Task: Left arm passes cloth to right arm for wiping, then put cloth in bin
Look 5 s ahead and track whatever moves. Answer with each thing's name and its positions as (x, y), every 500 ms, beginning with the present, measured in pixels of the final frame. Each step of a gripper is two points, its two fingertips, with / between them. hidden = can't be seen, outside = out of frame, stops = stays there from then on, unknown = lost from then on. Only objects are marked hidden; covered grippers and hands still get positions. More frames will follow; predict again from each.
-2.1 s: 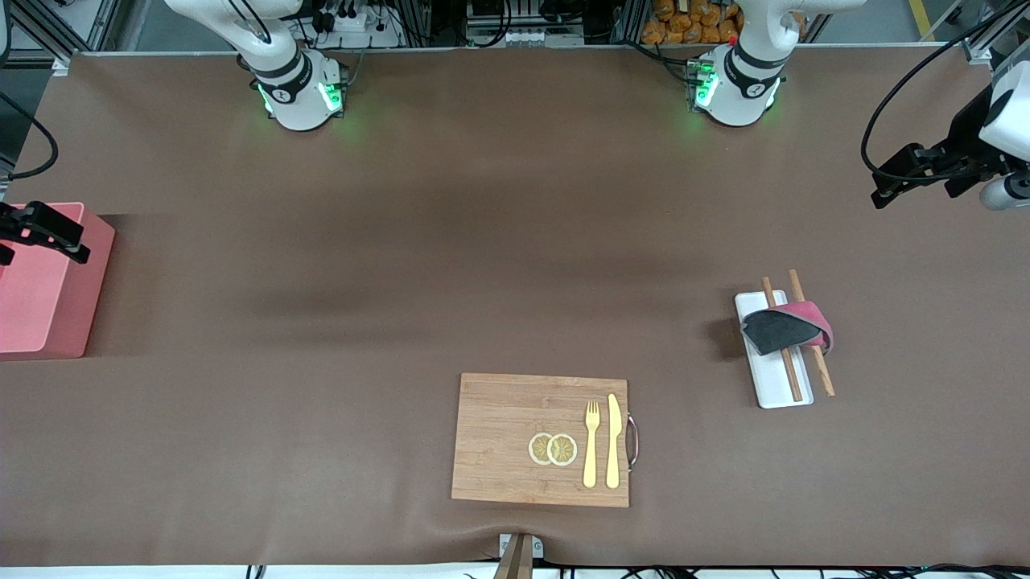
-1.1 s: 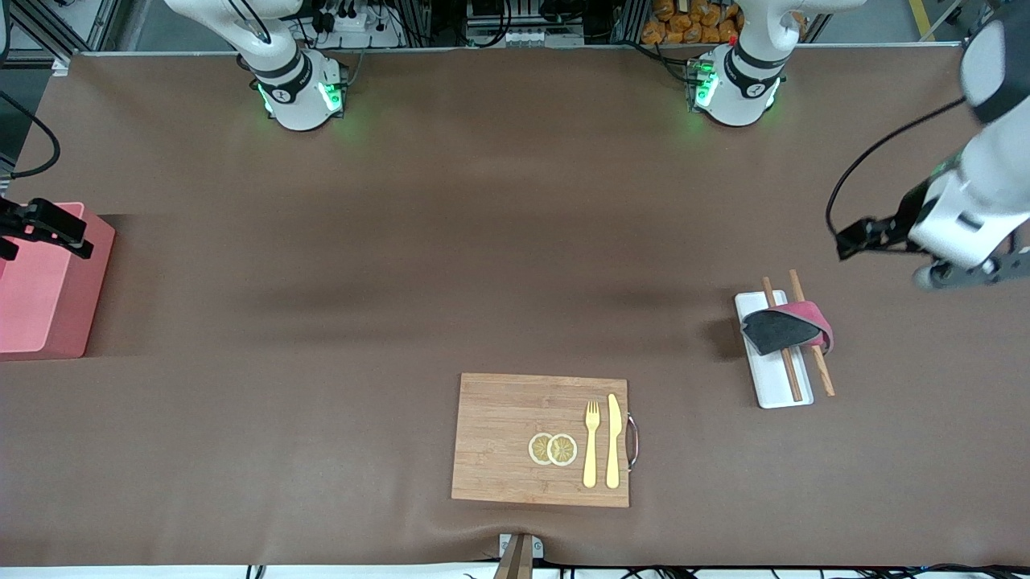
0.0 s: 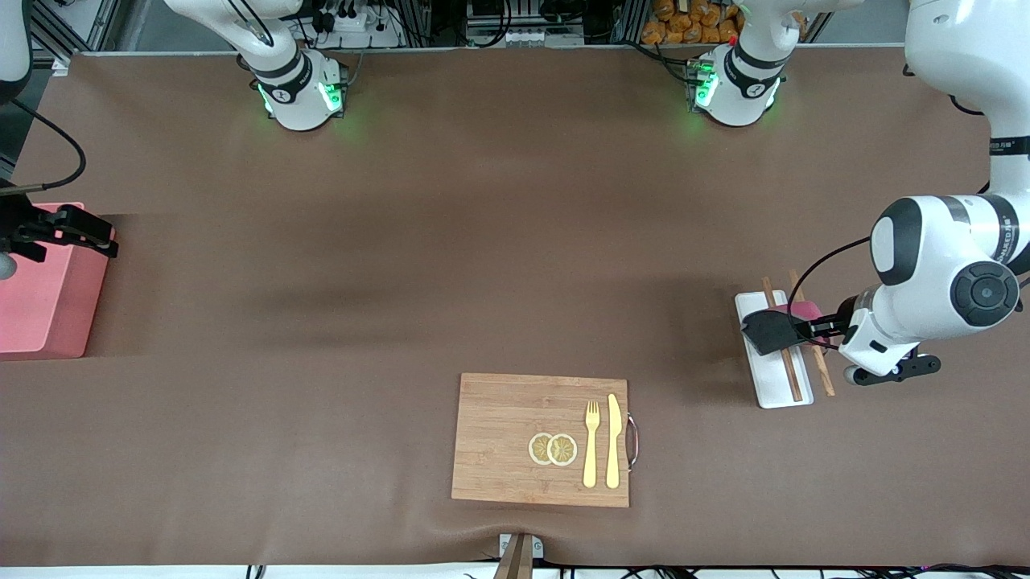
pink and grey cloth: (787, 328) (787, 328) (787, 328) (787, 328) (789, 328) (775, 326) (729, 318) (657, 312) (570, 308) (498, 303) (492, 299)
robot's left gripper: (803, 333)/(842, 325) (802, 332)/(837, 325) (801, 332)/(832, 325) (804, 331)/(823, 327) (812, 331)/(815, 330) (804, 333)/(807, 333) (754, 318)/(757, 317) (670, 303)/(673, 302) (577, 285)/(580, 284) (505, 297)/(507, 295) (478, 300)/(480, 298)
robot's right gripper: (47, 256)/(113, 252) (48, 255)/(114, 251) (85, 244)/(141, 244) (118, 235)/(169, 242) (165, 224)/(212, 241) (216, 210)/(253, 239) (263, 192)/(287, 235) (344, 201)/(360, 255) (418, 226)/(431, 279) (461, 247)/(470, 299) (489, 266)/(495, 315)

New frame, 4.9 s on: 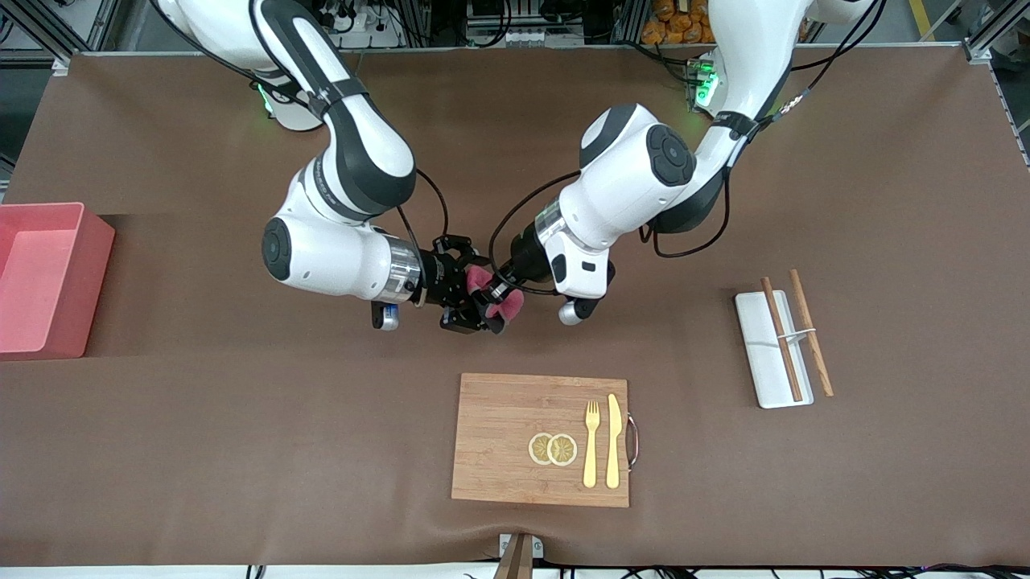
pink and grey cloth: (492, 299) (492, 298) (489, 296) (467, 296) (441, 316) (355, 329) (255, 338) (153, 345) (163, 344) (249, 340) (358, 317)
robot's left gripper: (479, 299)/(480, 297) (476, 301)/(478, 299) (474, 306)/(481, 299) (490, 315)/(519, 283) (573, 315)/(607, 281) (692, 301)/(737, 275) (771, 277)/(828, 259) (829, 263)/(892, 252) (858, 236)/(925, 230) (876, 228)/(945, 224) (877, 212)/(947, 208)
robot's right gripper: (488, 264)/(494, 314) (495, 284)/(497, 308) (494, 298)/(494, 300) (468, 304)/(469, 306) (429, 321)/(430, 322) (357, 345)/(358, 346) (243, 355)/(245, 355) (149, 359)/(151, 358) (168, 362)/(170, 361) (252, 359)/(253, 359) (358, 338)/(360, 339)

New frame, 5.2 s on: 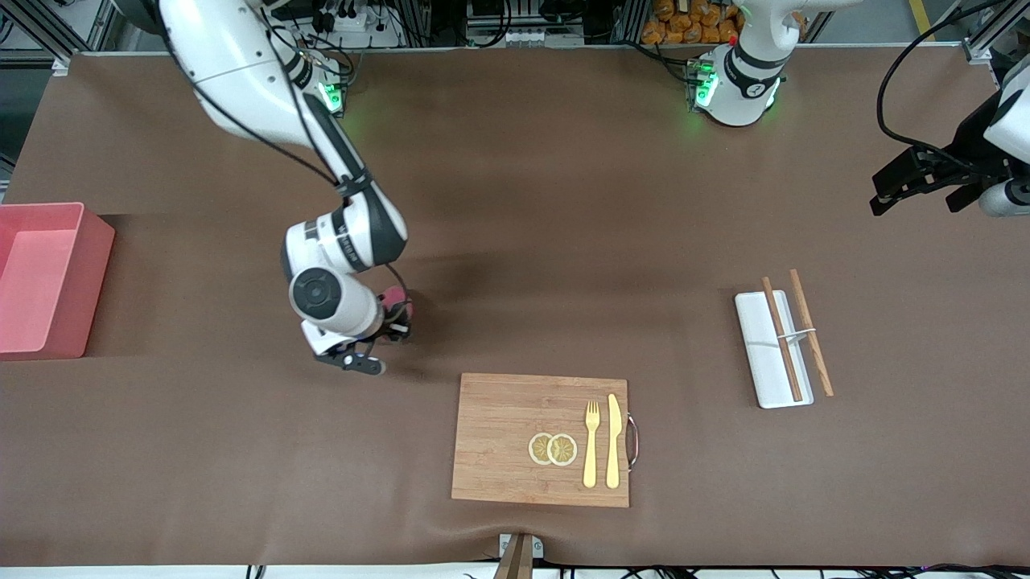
pink and grey cloth: (394, 309) (347, 313) (228, 324) (99, 309) (11, 290) (19, 292) (27, 294) stops
robot's right gripper: (387, 329)/(388, 330) (365, 335)/(366, 336) (235, 344)/(237, 344) (96, 327)/(98, 327) (7, 298)/(9, 298) (13, 298)/(21, 294) outside/(36, 296) outside/(27, 309) (30, 345)/(78, 327) (51, 351)/(104, 333) (49, 328)/(113, 317)

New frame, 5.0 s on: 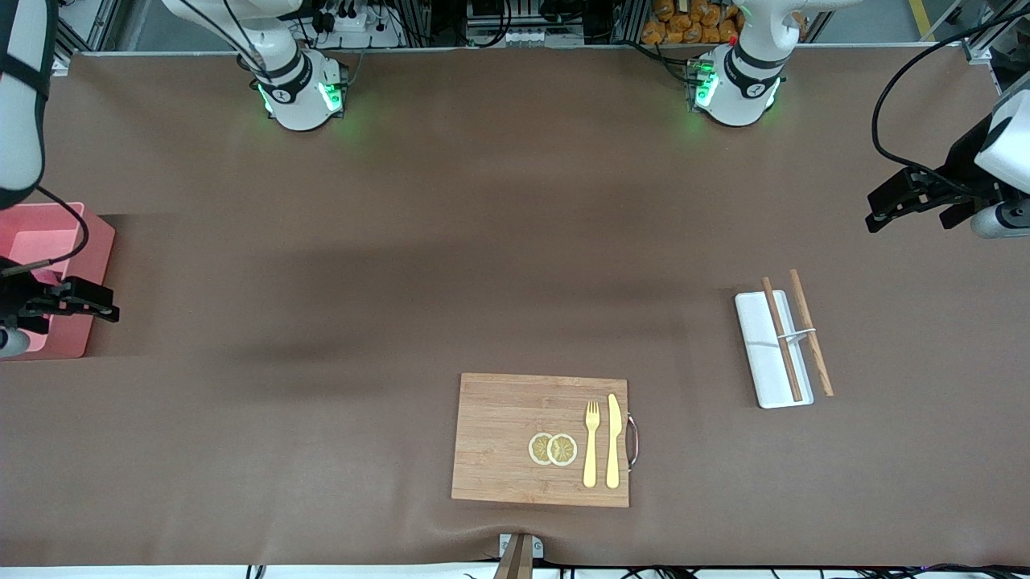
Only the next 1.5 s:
robot's right gripper: (49, 327)/(113, 316) outside/(58, 242) (10, 247)/(84, 239) (21, 252)/(94, 244)

